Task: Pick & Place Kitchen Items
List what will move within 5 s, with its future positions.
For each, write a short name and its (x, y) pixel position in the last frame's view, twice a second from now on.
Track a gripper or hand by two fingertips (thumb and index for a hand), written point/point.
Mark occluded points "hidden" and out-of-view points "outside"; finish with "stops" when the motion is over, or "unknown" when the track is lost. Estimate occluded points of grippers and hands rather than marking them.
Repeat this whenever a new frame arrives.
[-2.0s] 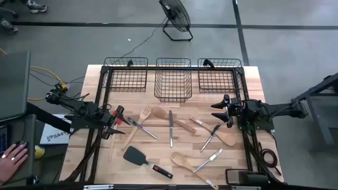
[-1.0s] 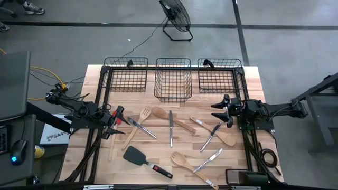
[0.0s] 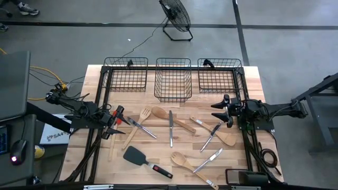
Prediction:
robot's right gripper: (211, 114)/(210, 107) (211, 114)/(210, 107) (211, 114)/(210, 107) (212, 113)/(211, 107) (216, 117)/(213, 113) (218, 126)/(216, 121) (221, 136)/(217, 129) (216, 143)/(213, 136) (210, 144)/(206, 136) (213, 141)/(207, 135) (212, 140)/(206, 135)

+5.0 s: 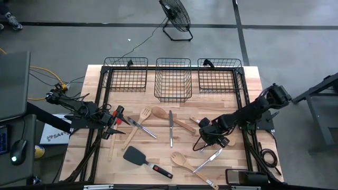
silver table knife: (210, 137) (210, 137) (211, 138) (210, 137) (207, 128) (206, 117) (207, 102) (207, 84) (210, 68) (211, 65) (213, 66)
robot's right gripper: (212, 140)/(206, 135) (212, 139)/(208, 135) (211, 137)/(210, 136) (211, 137)/(211, 136) (206, 134)/(206, 134) (206, 124)/(206, 123) (202, 103)/(202, 102) (205, 83)/(205, 82) (210, 66)/(210, 66) (210, 63)/(210, 63) (208, 62)/(209, 62)

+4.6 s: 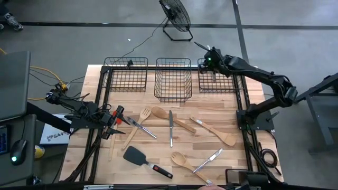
silver table knife: (212, 64) (213, 67) (214, 69) (215, 71) (214, 73) (212, 76) (212, 78) stops
hand on the left: (217, 189)/(224, 188) (214, 189)/(222, 188) (211, 189)/(220, 188) (208, 189)/(218, 187) (198, 188)/(206, 179) (196, 186)/(200, 174) (196, 182)/(201, 168) (197, 179)/(202, 166) (199, 181)/(204, 167) (204, 184)/(209, 173) (210, 189)/(218, 186)
robot's right gripper: (210, 64)/(210, 64) (208, 63)/(208, 63) (216, 68)/(217, 67) (220, 73)/(220, 72) (219, 75)/(220, 75) (216, 79)/(217, 78) (213, 77)/(214, 76) (211, 79)/(211, 78) (210, 81)/(211, 79) (209, 79)/(211, 77) (207, 79)/(209, 77)

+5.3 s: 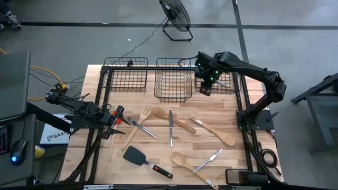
silver table knife: (208, 160) (208, 160) (208, 160) (208, 160) (208, 160) (208, 160) (208, 160) (208, 160) (208, 160) (209, 159) (208, 148)
robot's right gripper: (203, 88)/(204, 86) (204, 110)/(203, 107) (212, 125)/(211, 122) (212, 148)/(209, 143) (207, 167)/(201, 161) (205, 169)/(200, 163) (202, 169)/(197, 163) (201, 170)/(197, 164) (200, 166)/(200, 166) (201, 166)/(200, 166) (201, 162)/(200, 161)

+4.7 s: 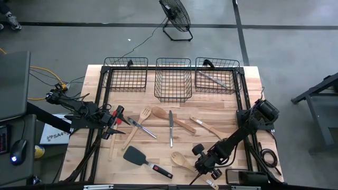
silver table knife: (209, 159) (208, 140) (207, 121) (209, 103) (211, 88) (213, 77) (213, 80) stops
hand on the left: outside outside outside outside outside outside (209, 189)/(217, 186) (209, 189)/(217, 181) (213, 188)/(220, 178) (214, 188)/(222, 179) (214, 189)/(223, 181)
robot's right gripper: (202, 166)/(201, 165) (198, 155)/(198, 154) (192, 123)/(192, 122) (194, 91)/(194, 90) (199, 70)/(200, 69) (207, 66)/(208, 66) (206, 73)/(206, 72) (204, 76)/(205, 76) (204, 77)/(205, 77) stops

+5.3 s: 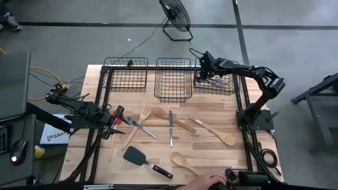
flat wooden spatula: (215, 132) (215, 132) (215, 132) (215, 132) (215, 132) (215, 132) (215, 132) (215, 132) (215, 133) (213, 131) (207, 122)
robot's right gripper: (201, 75)/(205, 73) (198, 74)/(201, 72) (195, 86)/(198, 83) (200, 103)/(202, 100) (208, 115)/(210, 111) (198, 122)/(200, 116) (195, 124)/(198, 118) (196, 123)/(199, 118) (197, 122)/(199, 120) (196, 121)/(197, 120) (193, 112)/(194, 111)

